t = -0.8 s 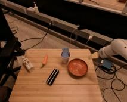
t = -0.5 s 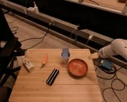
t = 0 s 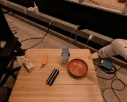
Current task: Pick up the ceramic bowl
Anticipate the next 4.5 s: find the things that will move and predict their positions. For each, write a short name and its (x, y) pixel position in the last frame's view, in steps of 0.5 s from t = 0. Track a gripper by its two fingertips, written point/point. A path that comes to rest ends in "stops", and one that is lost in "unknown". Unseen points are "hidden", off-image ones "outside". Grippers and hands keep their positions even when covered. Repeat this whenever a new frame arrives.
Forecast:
robot's right gripper: (90, 58)/(101, 56) (90, 58)/(101, 56) (90, 58)/(101, 56) (87, 59)/(97, 56) (80, 61)/(90, 58) (80, 61)/(89, 58) (81, 63)/(91, 61) (80, 68)/(87, 66) (82, 68)/(84, 67) (84, 63)/(87, 63)

